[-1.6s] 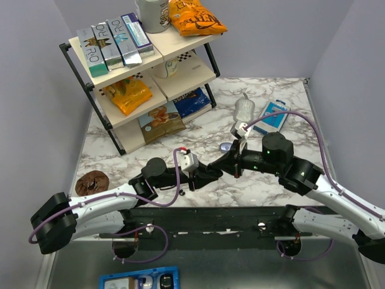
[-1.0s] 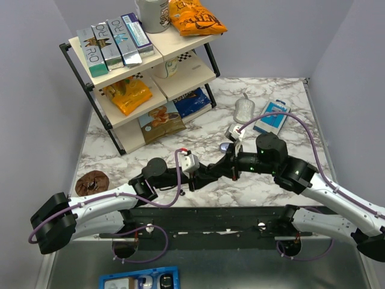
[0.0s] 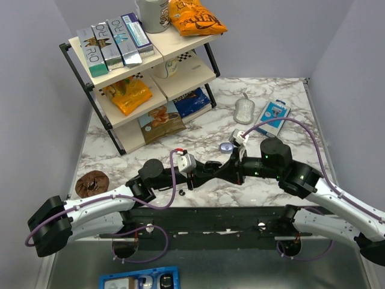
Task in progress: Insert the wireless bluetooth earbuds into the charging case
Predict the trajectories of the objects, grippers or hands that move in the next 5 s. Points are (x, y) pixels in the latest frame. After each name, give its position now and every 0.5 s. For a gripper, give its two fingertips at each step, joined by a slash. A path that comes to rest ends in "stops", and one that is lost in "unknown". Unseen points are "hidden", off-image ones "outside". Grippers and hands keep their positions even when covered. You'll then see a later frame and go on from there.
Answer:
black charging case: (212, 167) (214, 170) (215, 174) (216, 178) (217, 177) stops
robot's left gripper: (215, 169)/(217, 175) (216, 176)/(217, 182) (218, 181)/(218, 187) (219, 181)/(220, 187) (221, 179)/(222, 185) stops

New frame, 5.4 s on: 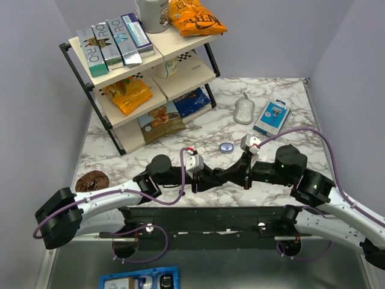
black charging case: (219, 174) (219, 174) (219, 174) (218, 176) (218, 178) (218, 179) (219, 179) (221, 178) (195, 164) (178, 157) (169, 156)
robot's left gripper: (223, 177)/(223, 183) (223, 177)/(223, 183) (223, 177)/(224, 183) (223, 179)/(223, 185) (223, 181)/(223, 187) (222, 183)/(222, 189) (223, 182)/(223, 188) (223, 181)/(223, 187) (198, 165)/(201, 170) (175, 156)/(180, 159) (170, 157)/(175, 160)
robot's right gripper: (219, 175)/(219, 175) (219, 175)/(219, 175) (220, 175)/(220, 175) (219, 175)/(219, 175) (216, 178)/(216, 178) (215, 181)/(215, 181) (217, 184)/(218, 177) (227, 171)/(230, 163) (220, 167)/(226, 162) (196, 189)/(200, 185) (177, 191)/(182, 187)

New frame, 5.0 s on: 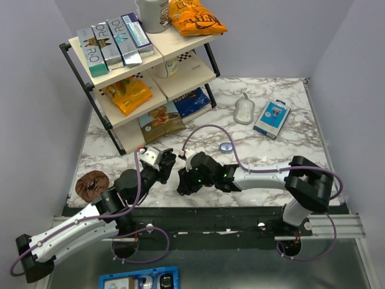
black earbud: (182, 193) (182, 193) (182, 193) (182, 193) (183, 193) (196, 180) hidden hidden hidden hidden hidden
robot's right gripper: (177, 191)/(182, 187) (176, 190)/(180, 186) (177, 190)/(183, 186) (178, 192)/(183, 188) (180, 190)/(182, 189) (194, 176)/(196, 175) (207, 164)/(209, 163) (205, 162)/(212, 159) (203, 170)/(208, 167) stops

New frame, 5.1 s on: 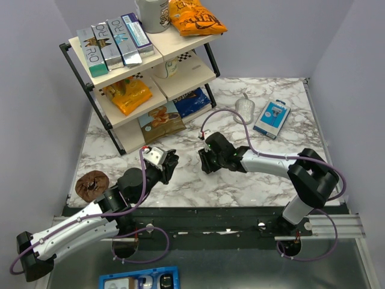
black charging case: (172, 156) (172, 156) (173, 156) (173, 156) (174, 156) (179, 158) (194, 165) (209, 171) (213, 178) (214, 182) (213, 184)
black earbud: hidden hidden hidden hidden hidden hidden hidden (224, 180) (222, 186) (220, 189) (219, 188)
robot's left gripper: (173, 158)/(178, 161) (173, 158)/(178, 161) (174, 158)/(178, 161) (174, 158)/(179, 161) (175, 159)/(179, 162) (177, 159)/(182, 162) (196, 164)/(199, 169) (212, 174)/(213, 180) (215, 184)/(214, 190) (216, 188)/(214, 194) (216, 189)/(214, 195)
robot's right gripper: (202, 169)/(208, 165) (203, 169)/(209, 165) (209, 168)/(213, 165) (209, 166)/(213, 164) (211, 165)/(212, 164) (213, 156)/(213, 156) (223, 167)/(223, 167) (228, 180)/(228, 180) (224, 189)/(224, 189) (223, 189)/(223, 189) (221, 186)/(221, 186)

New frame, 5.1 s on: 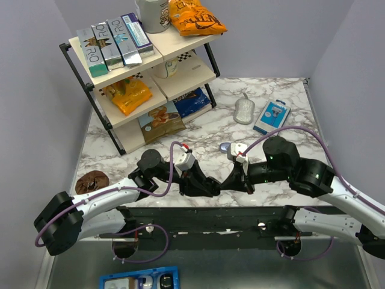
black charging case: (212, 184) (213, 184) (214, 183) (214, 183) (214, 181) (215, 180) (217, 181) (219, 184) (219, 186) (219, 187) (215, 175)
robot's left gripper: (216, 189)/(214, 195) (216, 190)/(214, 195) (216, 189)/(215, 194) (216, 188)/(215, 194) (217, 186)/(215, 192) (218, 184)/(216, 190) (219, 185)/(217, 191) (220, 189)/(219, 195) (221, 187)/(220, 193) (221, 186)/(220, 192) (225, 162)/(228, 164)
robot's right gripper: (221, 186)/(221, 186) (220, 187)/(220, 187) (220, 188)/(220, 188) (220, 189)/(220, 189) (219, 187)/(219, 185) (220, 189)/(221, 182) (226, 173)/(230, 164) (220, 171)/(224, 163) (219, 175)/(222, 166) (215, 178)/(218, 170) (229, 155)/(238, 150)

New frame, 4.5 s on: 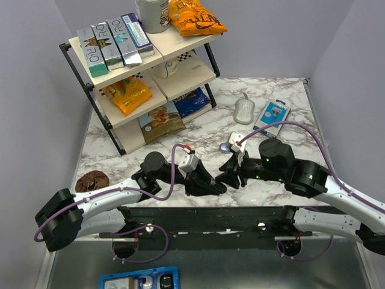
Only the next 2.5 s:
black charging case: (219, 187) (215, 174) (211, 161) (207, 156) stops
robot's left gripper: (221, 186)/(220, 192) (225, 160)/(228, 163) (212, 156)/(216, 157) (208, 156)/(217, 157) (198, 156)/(209, 157) (168, 148)/(187, 147)
robot's right gripper: (216, 178)/(219, 169) (230, 156)/(239, 151) (229, 157)/(238, 153) (229, 157)/(238, 153) (230, 158)/(239, 154) (231, 157)/(243, 152)

